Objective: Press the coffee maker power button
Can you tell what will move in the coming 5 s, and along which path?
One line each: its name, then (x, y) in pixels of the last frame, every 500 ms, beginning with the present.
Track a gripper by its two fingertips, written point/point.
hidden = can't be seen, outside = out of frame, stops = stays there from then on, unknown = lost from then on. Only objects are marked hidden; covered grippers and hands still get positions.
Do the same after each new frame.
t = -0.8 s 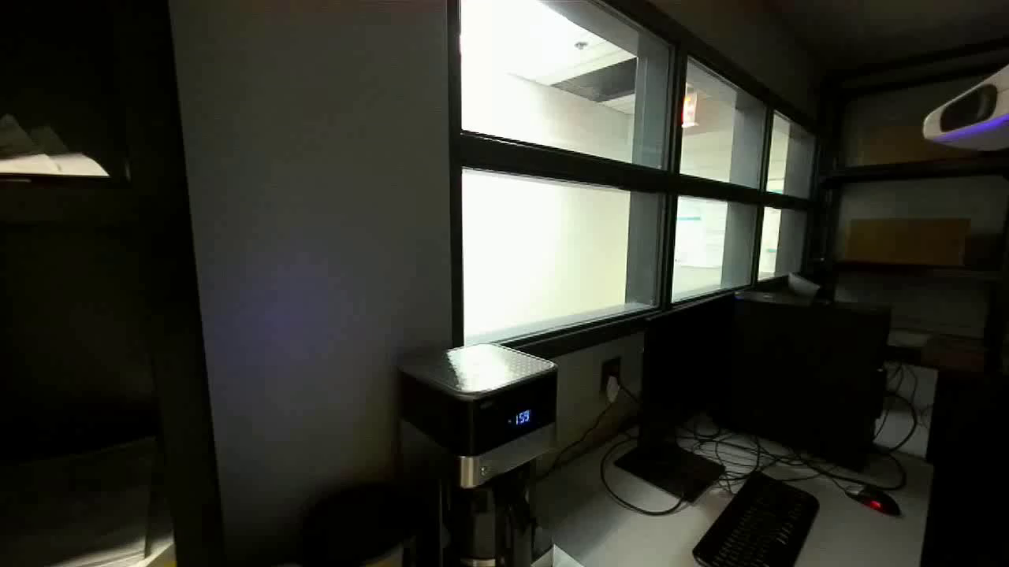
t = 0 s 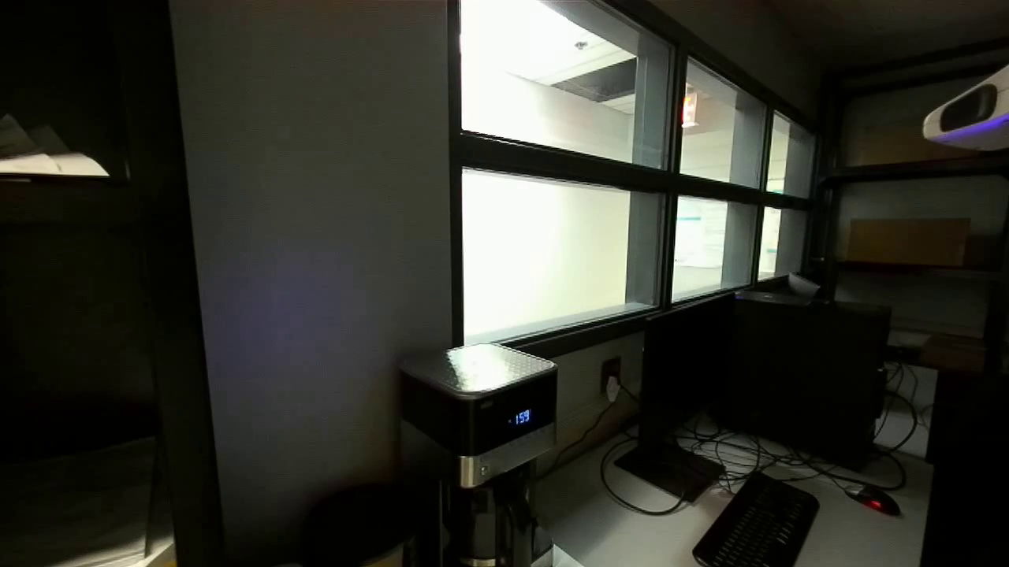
gripper: outside outside (882, 431)/(909, 462) (751, 458)/(752, 486) (641, 477)/(640, 488) (566, 459)/(566, 460) (525, 457)/(525, 458) (505, 466)/(505, 467) (500, 472)/(500, 473) stops

